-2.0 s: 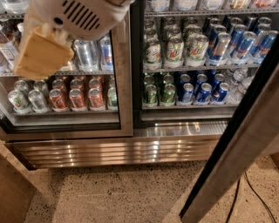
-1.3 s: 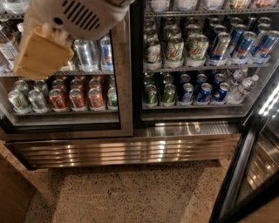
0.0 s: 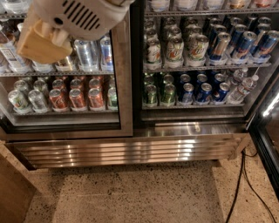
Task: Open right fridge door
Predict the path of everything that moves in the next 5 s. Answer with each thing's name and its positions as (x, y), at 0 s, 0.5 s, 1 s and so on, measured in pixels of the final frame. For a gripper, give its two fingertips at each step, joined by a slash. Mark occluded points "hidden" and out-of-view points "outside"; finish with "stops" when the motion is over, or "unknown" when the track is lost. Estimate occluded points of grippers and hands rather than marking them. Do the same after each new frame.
steel-framed glass fridge door: (270, 135) (270, 128) (270, 124) (271, 120) stops

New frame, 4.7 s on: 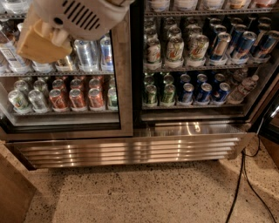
robot gripper: (31, 58)/(44, 39) (31, 58)/(44, 39) (31, 58)/(44, 39) (31, 58)/(44, 39) (44, 51)/(55, 33) (58, 48)/(69, 24) (62, 60)/(76, 19) (67, 73)/(84, 12) (72, 83)/(92, 7) (82, 90)/(101, 5) (105, 88)/(119, 7)

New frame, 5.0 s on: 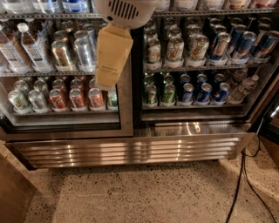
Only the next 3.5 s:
robot gripper: (105, 88)/(119, 7) (152, 99)/(174, 20) (165, 94)/(191, 19) (162, 83)/(190, 11) (167, 73)/(202, 5) (176, 62)/(217, 1) (177, 52)/(220, 0) (176, 46)/(220, 0)

